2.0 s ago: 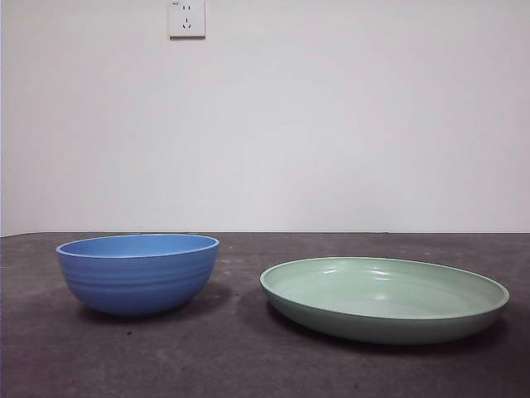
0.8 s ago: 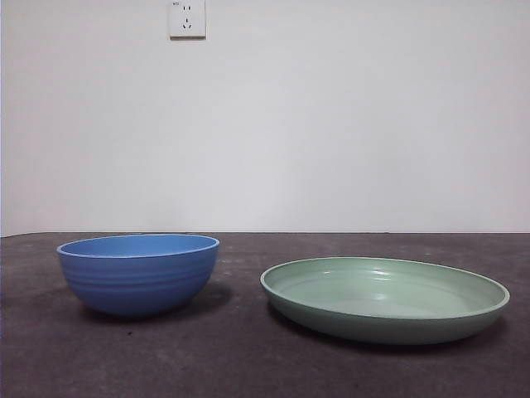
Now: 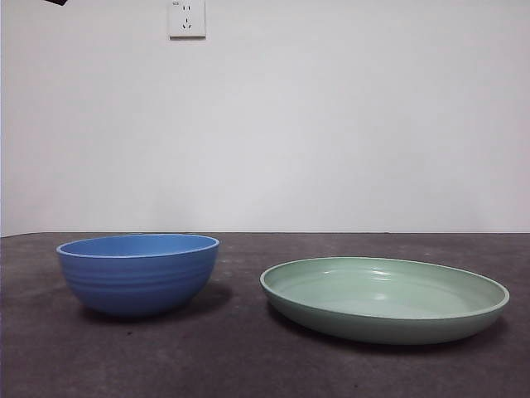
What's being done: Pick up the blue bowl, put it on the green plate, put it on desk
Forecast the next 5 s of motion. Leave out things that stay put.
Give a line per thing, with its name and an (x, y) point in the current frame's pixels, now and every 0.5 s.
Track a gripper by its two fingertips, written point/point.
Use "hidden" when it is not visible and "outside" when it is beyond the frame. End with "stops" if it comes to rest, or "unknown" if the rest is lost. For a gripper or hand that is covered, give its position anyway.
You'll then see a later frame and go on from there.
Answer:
blue bowl: (137, 274) (137, 274) (137, 274) (137, 274) (137, 274) (129, 267) (182, 192) (326, 211) (389, 257) (389, 271) (387, 274)
left gripper: (65, 3)/(104, 0) (48, 28)/(95, 0) (32, 64)/(90, 13) (20, 147)/(95, 80) (27, 245)/(111, 199) (41, 268)/(85, 253) (111, 182)/(126, 182) (248, 192)/(262, 194) (309, 237)/(322, 239) (297, 234)/(351, 228) (246, 108)/(324, 81)

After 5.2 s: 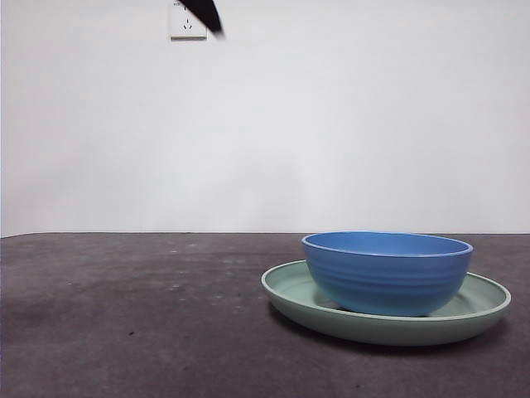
blue bowl: (387, 274) (387, 274) (387, 274) (387, 274) (387, 274) (383, 274) (375, 274) (375, 274) (373, 274) (337, 202) (239, 227)
green plate: (384, 300) (384, 300) (384, 300) (384, 300) (384, 300) (384, 300) (384, 300) (384, 301) (383, 302) (345, 228) (245, 253)
right gripper: outside outside outside outside (516, 208)/(528, 228) (465, 264)/(524, 284) (454, 282)/(503, 298) (462, 290)/(483, 294) (461, 298)/(475, 296) (420, 224)/(433, 221) (333, 247)/(347, 244)

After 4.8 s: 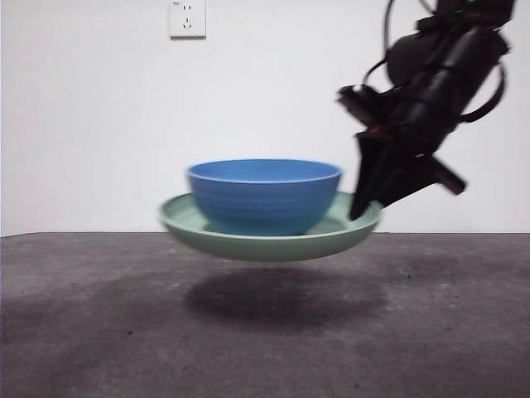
blue bowl: (264, 198) (198, 274) stops
green plate: (270, 224) (204, 301) stops
right gripper: (353, 220)/(366, 217) (301, 291)/(315, 289) (308, 225)/(353, 249) (381, 91)/(461, 118) outside outside outside outside outside outside outside

